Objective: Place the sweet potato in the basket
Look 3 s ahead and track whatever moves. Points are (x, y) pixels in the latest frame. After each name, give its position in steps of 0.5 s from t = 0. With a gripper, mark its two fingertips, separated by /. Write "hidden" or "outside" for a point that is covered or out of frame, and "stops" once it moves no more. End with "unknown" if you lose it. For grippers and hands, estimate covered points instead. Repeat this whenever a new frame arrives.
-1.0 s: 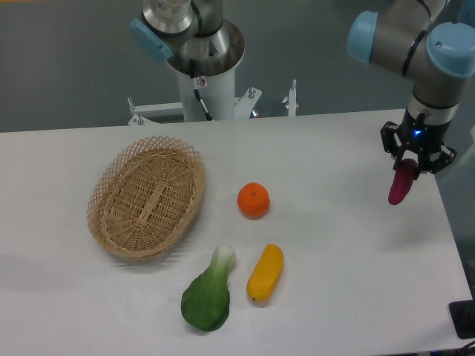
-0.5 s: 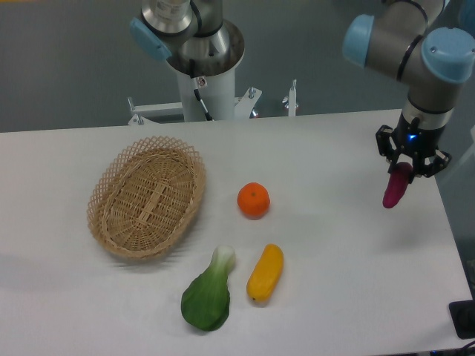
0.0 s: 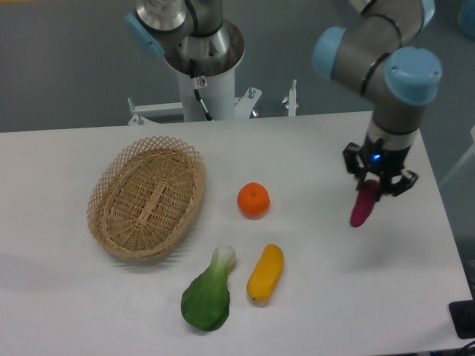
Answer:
purple sweet potato: (364, 203) (288, 218) (212, 216) (156, 209) (149, 210) stops
gripper: (373, 193)/(367, 190) (300, 214)/(295, 211) (228, 204)/(223, 200) (162, 197)/(155, 189) (162, 208)/(141, 178) (221, 214)/(194, 188) (317, 201)/(282, 179)

